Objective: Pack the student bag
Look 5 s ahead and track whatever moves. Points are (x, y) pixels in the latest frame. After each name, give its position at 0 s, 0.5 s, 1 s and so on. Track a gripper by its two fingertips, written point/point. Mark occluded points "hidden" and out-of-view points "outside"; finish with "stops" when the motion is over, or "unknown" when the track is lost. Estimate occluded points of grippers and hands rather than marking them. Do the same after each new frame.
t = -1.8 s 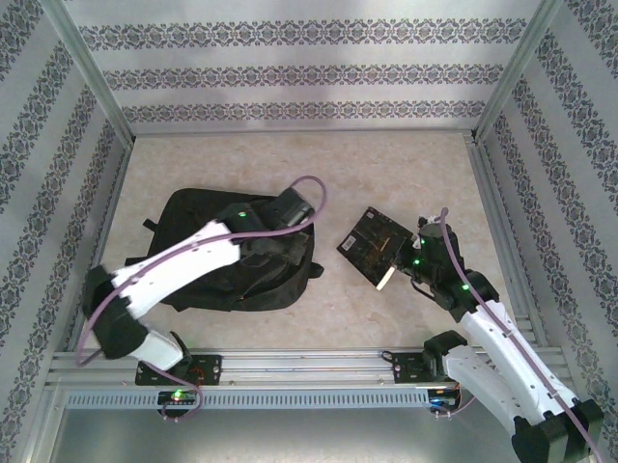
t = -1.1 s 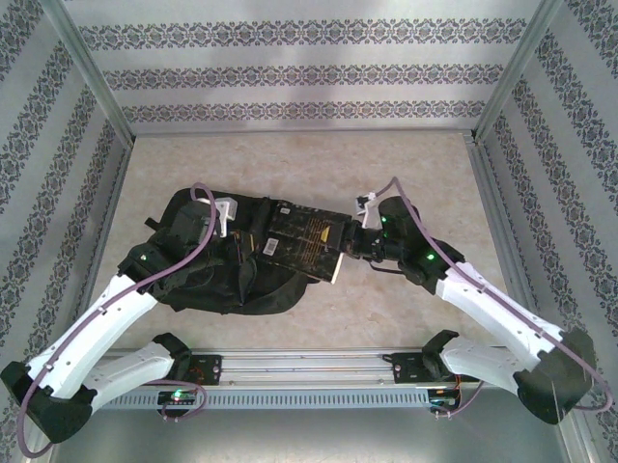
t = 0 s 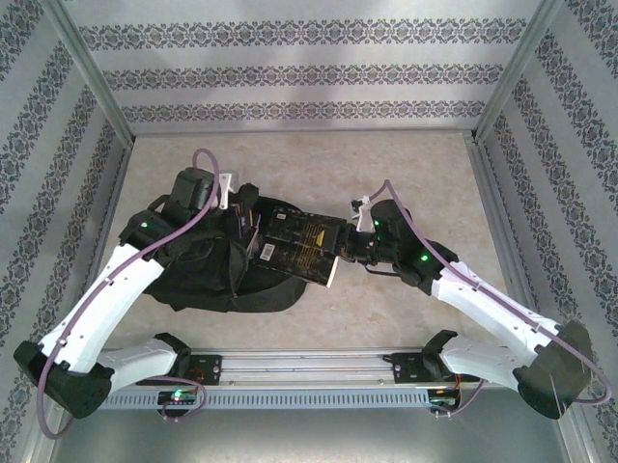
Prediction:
black paperback book: (299, 245) (282, 248) (268, 250) hidden hidden hidden hidden hidden hidden hidden hidden
robot's left gripper: (248, 218)/(250, 218) (238, 219)/(240, 219) (232, 214)/(233, 214) (234, 214)/(235, 214) (245, 212)/(246, 212) (273, 214)/(274, 214) (296, 219)/(302, 217) (287, 204)/(308, 197) (206, 229)/(236, 212) (186, 252)/(215, 231) (186, 257)/(213, 235)
robot's right gripper: (319, 241)/(321, 242) (306, 241)/(309, 243) (286, 239)/(288, 242) (256, 228)/(258, 231) (218, 224)/(229, 233) (289, 227)/(304, 233) (332, 225)/(346, 226) (310, 251)/(324, 246) (242, 316)/(251, 295) (240, 322)/(240, 300) (232, 310)/(232, 293)

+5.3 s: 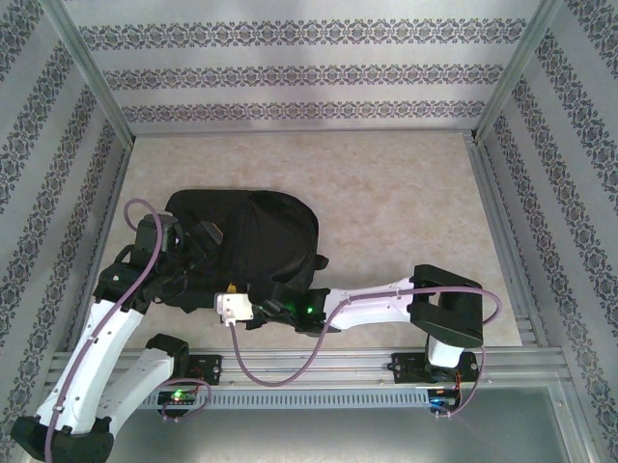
black backpack: (236, 249) (236, 249) (236, 248) (236, 246) (236, 245) (236, 245) (235, 243) (243, 234) (258, 226) stops
robot's left gripper: (189, 257)/(215, 235) (188, 257)/(214, 235) (189, 294)/(211, 263) (203, 307)/(214, 284) (213, 282)/(213, 281) (213, 282)/(213, 281) (211, 280)/(212, 279) (217, 270)/(220, 267) (210, 246)/(226, 236) (230, 273)/(239, 261) (246, 271)/(251, 262)
robot's right gripper: (230, 305)/(231, 291) (239, 288)/(239, 288) (257, 270)/(257, 270) (258, 274)/(258, 274) (262, 279)/(262, 279) (271, 269)/(271, 269) (298, 252)/(298, 252) (293, 267)/(293, 267) (266, 272)/(266, 272) (269, 261)/(269, 261) (271, 261)/(271, 261)

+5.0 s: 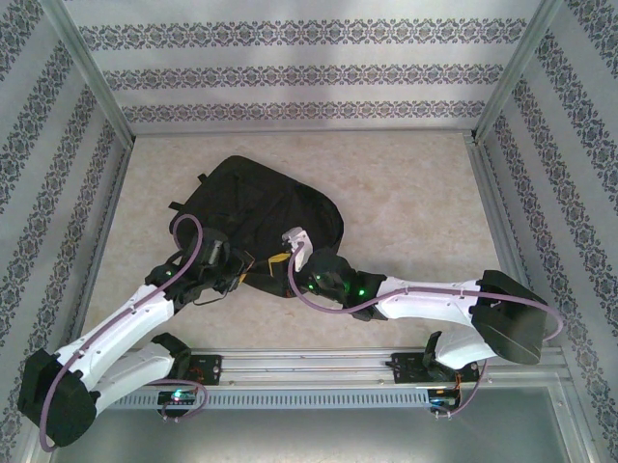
black backpack: (257, 226) (257, 226) (257, 226) (257, 226) (257, 226) (256, 225) (254, 225) (250, 229) (244, 234) (238, 237) (244, 221)
robot's left gripper: (246, 271)/(251, 262) (245, 271)/(251, 262) (253, 279)/(260, 268) (255, 277)/(261, 268) (258, 269)/(258, 269) (255, 267)/(256, 267) (250, 267)/(250, 267) (240, 271)/(241, 270) (213, 278)/(214, 277) (200, 268)/(208, 264) (202, 248)/(216, 235)
robot's right gripper: (271, 261)/(271, 261) (272, 259)/(272, 259) (276, 258)/(276, 258) (277, 257)/(277, 257) (281, 260)/(281, 260) (303, 257)/(303, 257) (320, 246)/(320, 246) (302, 258)/(302, 258) (248, 273)/(248, 273) (238, 262)/(238, 262) (249, 241)/(249, 241)

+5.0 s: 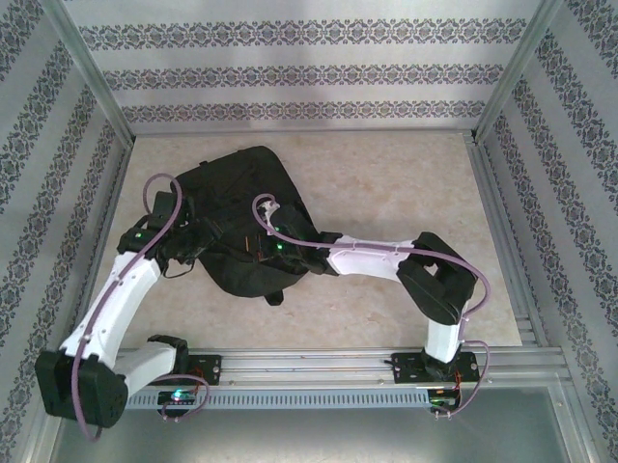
robot's left gripper: (201, 247)/(216, 235) (216, 273)/(228, 256) (221, 285)/(229, 274) (227, 277)/(227, 277) (224, 277)/(224, 276) (218, 275)/(218, 275) (204, 270)/(206, 268) (182, 264)/(200, 250) (208, 283)/(224, 266) (221, 286)/(233, 271) (230, 278)/(231, 277)
robot's right gripper: (249, 241)/(249, 241) (246, 255)/(246, 255) (244, 259)/(244, 259) (249, 268)/(249, 268) (269, 264)/(269, 264) (286, 253)/(286, 253) (274, 255)/(274, 255) (252, 246)/(252, 246) (253, 246)/(253, 246) (258, 251)/(258, 251) (253, 258)/(257, 258)

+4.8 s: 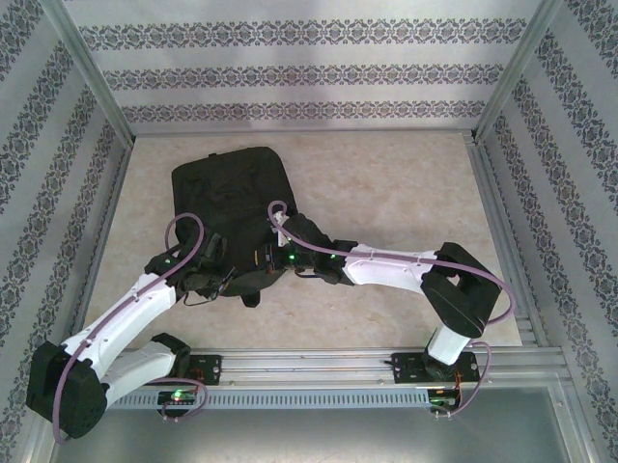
robot's left gripper: (228, 279)/(231, 275) (230, 278)/(231, 277) (229, 277)/(230, 276) (226, 275)/(227, 274) (221, 277)/(222, 276) (214, 270)/(215, 269) (181, 264)/(195, 248) (202, 274)/(213, 255) (215, 287)/(225, 266) (221, 279)/(229, 260) (226, 272)/(227, 269)
robot's right gripper: (258, 256)/(258, 256) (250, 259)/(259, 259) (255, 262)/(255, 262) (262, 256)/(262, 256) (281, 245)/(281, 245) (280, 244)/(280, 244) (238, 244)/(238, 244) (238, 244)/(238, 244) (243, 242)/(243, 242) stops

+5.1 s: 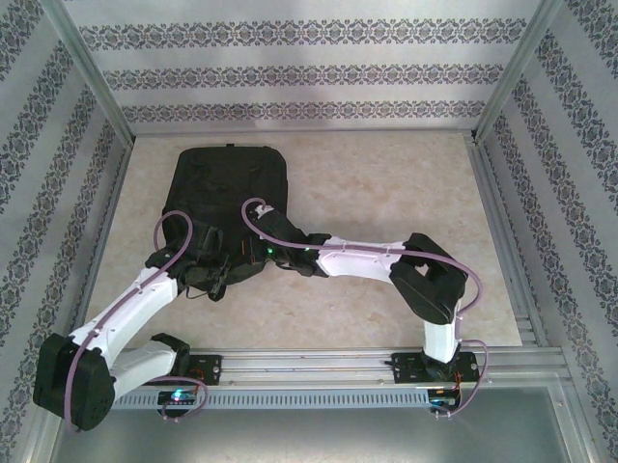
black backpack: (225, 215) (224, 217) (222, 221) (224, 222) (250, 223) (272, 225) (277, 225) stops
robot's left gripper: (226, 270)/(226, 269) (220, 273)/(221, 272) (214, 282)/(214, 281) (222, 281)/(223, 280) (266, 284)/(267, 283) (283, 286)/(290, 282) (286, 280)/(316, 270) (258, 228)/(291, 236) (171, 223)/(206, 219) stops
robot's right gripper: (246, 245)/(246, 245) (257, 239)/(257, 239) (275, 223)/(275, 223) (289, 205)/(289, 205) (323, 206)/(323, 206) (346, 209)/(354, 212) (336, 189)/(367, 192) (355, 183)/(391, 181) (400, 187)/(437, 188) (409, 222)/(443, 226) (401, 205)/(434, 206)

